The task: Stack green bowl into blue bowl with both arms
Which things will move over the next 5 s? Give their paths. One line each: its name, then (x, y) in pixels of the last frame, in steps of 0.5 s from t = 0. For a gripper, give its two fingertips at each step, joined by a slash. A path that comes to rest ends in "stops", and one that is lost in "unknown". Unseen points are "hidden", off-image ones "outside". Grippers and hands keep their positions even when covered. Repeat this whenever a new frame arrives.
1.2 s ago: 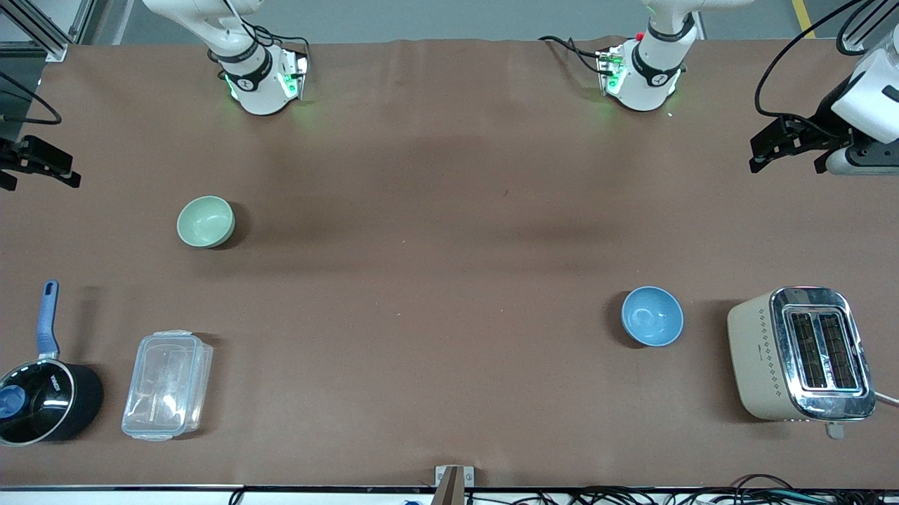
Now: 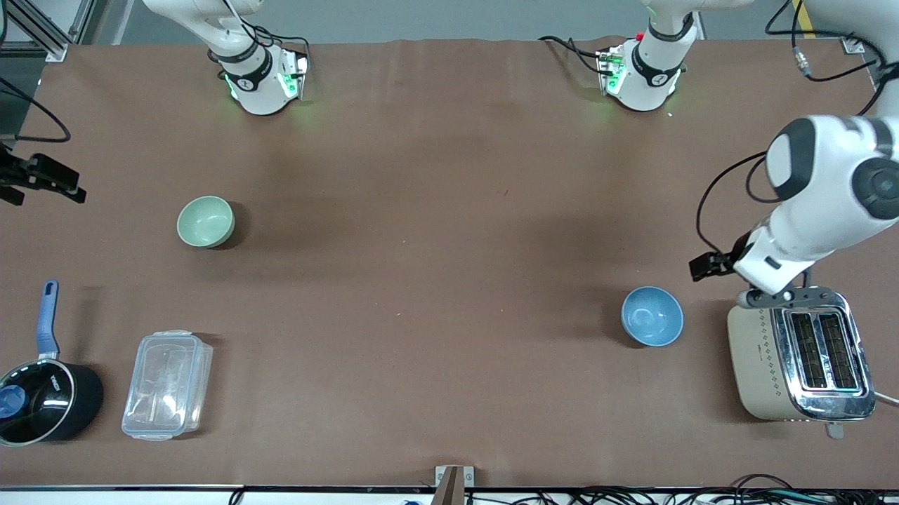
green bowl: (205, 222) (205, 222) (205, 222) (205, 222) (205, 222) (206, 222) (210, 222) (212, 224) (232, 227) (291, 228) (367, 234)
blue bowl: (652, 316) (652, 316) (652, 316) (618, 314) (569, 312) (475, 291) (429, 278) (411, 262) stops
robot's left gripper: (697, 277)/(743, 275) (669, 309)/(709, 305) (661, 319)/(689, 316) (668, 318)/(672, 318) (603, 311)/(605, 311) (495, 282)/(496, 282) (451, 269)/(453, 269) (435, 253)/(437, 252) (436, 261)/(456, 252) (529, 301)/(567, 276) (674, 287)/(724, 268)
robot's right gripper: (24, 200)/(82, 198) (67, 223)/(112, 225) (136, 227)/(172, 230) (145, 222)/(178, 225) (160, 222)/(185, 222) (174, 226)/(193, 224) (187, 225)/(189, 224) (191, 226)/(192, 226) (208, 228)/(209, 228) (270, 223)/(272, 223) (344, 226)/(346, 227)

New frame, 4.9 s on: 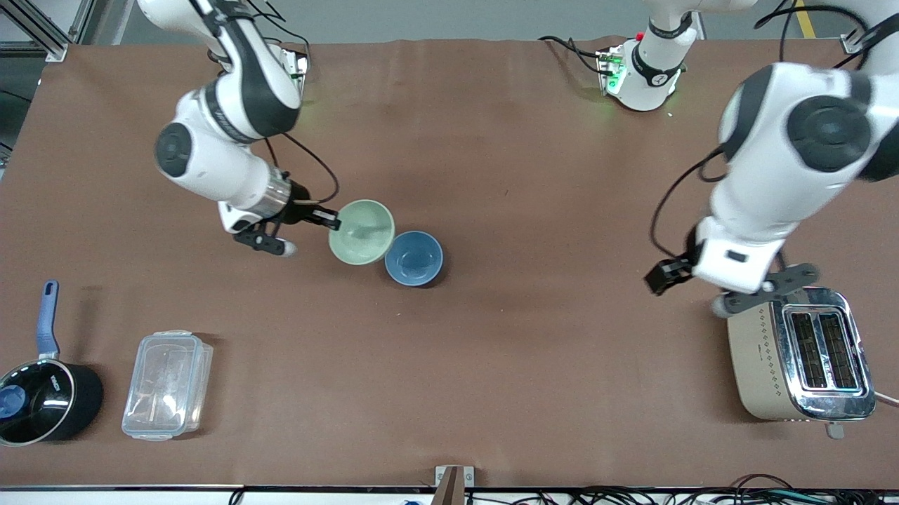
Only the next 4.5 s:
green bowl: (361, 231) (397, 242) (417, 241) (415, 250) (413, 255) stops
robot's left gripper: (656, 291)/(705, 271) (769, 252)/(833, 246) (779, 207)/(841, 206) (758, 173)/(817, 175) (746, 176)/(805, 179) (752, 181)/(812, 183) (765, 182)/(826, 183) (773, 186)/(835, 186) (776, 188)/(839, 189) (768, 184)/(830, 186)
robot's right gripper: (336, 225)/(337, 225) (377, 238)/(378, 238) (394, 232)/(396, 232) (391, 242)/(392, 243) (389, 246)/(391, 246) (381, 244)/(394, 248) (285, 232)/(324, 243) (130, 223)/(177, 235) outside/(54, 229) outside/(36, 193)

